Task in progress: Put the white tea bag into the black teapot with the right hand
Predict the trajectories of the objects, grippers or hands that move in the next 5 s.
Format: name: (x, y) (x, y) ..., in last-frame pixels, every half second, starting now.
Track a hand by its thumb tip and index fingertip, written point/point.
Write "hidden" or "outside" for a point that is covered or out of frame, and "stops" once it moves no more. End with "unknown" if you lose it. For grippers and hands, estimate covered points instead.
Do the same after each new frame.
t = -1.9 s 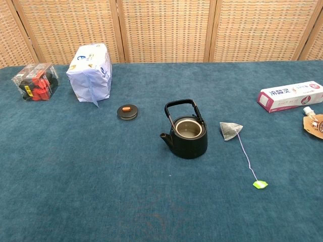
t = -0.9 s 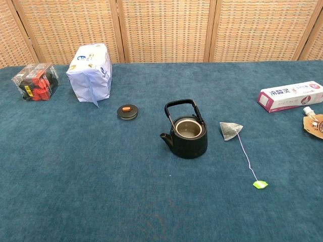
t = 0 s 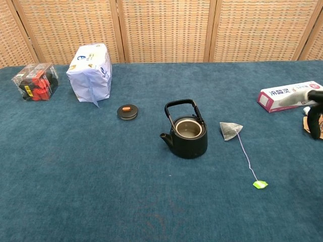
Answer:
five-fingered robot hand: (322, 146)/(280, 104) (301, 172)/(267, 140) (275, 187)/(257, 161) (264, 186)/(255, 167) (264, 185)/(256, 170) (264, 189)/(257, 175) (264, 191)/(260, 179) (265, 191)/(262, 181) (262, 190)/(260, 180) (259, 186)/(259, 179) (254, 180)/(256, 177)

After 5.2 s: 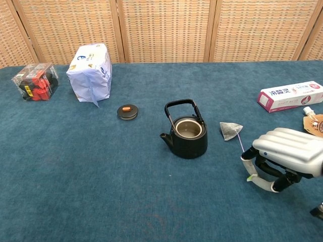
white tea bag: (230, 131) (230, 131) (230, 131) (231, 132) (226, 137) (215, 137) (206, 126) (201, 117) (195, 127) stops
five-fingered robot hand: (252, 178)/(255, 176) (253, 170)/(255, 168) (257, 141)/(259, 139) (255, 108)/(257, 106) (244, 81)/(246, 79) (232, 61)/(234, 58) (221, 44)/(222, 41) (215, 48)/(216, 45) (212, 61)/(213, 58) (217, 80)/(218, 78) (217, 108)/(217, 106)

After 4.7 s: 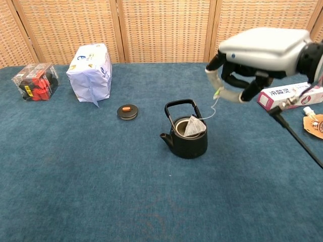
white tea bag: (194, 127) (194, 127) (194, 127) (194, 128) (194, 128) (191, 129) (188, 131) (187, 133) stops
five-fingered robot hand: (219, 92)/(220, 90) (216, 119)/(215, 117) (204, 130)/(190, 113) (205, 122)/(189, 115) (209, 127)/(194, 121) (204, 134)/(191, 126) (200, 139)/(188, 130) (200, 130)/(187, 122) (215, 99)/(198, 88) (259, 70)/(242, 49) (288, 64)/(275, 39)

